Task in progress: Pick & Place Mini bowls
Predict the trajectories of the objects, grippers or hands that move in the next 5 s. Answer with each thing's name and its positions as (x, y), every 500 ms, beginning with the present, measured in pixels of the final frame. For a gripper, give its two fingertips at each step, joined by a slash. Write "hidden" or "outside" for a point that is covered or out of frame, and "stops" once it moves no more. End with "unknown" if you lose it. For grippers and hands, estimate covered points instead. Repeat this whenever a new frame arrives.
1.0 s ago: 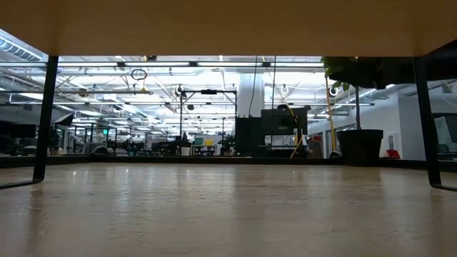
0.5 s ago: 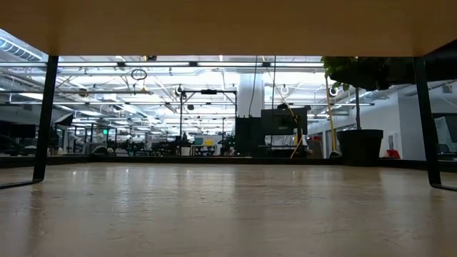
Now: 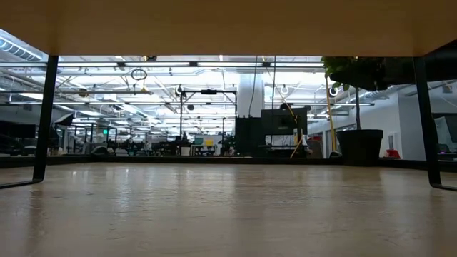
right gripper: (330, 76)/(331, 78) (330, 76)/(331, 78) (330, 76)/(331, 78) (330, 76)/(331, 79) (331, 70)/(333, 73) (331, 65)/(333, 68) (332, 69)/(334, 72) (333, 73)/(335, 76) stops

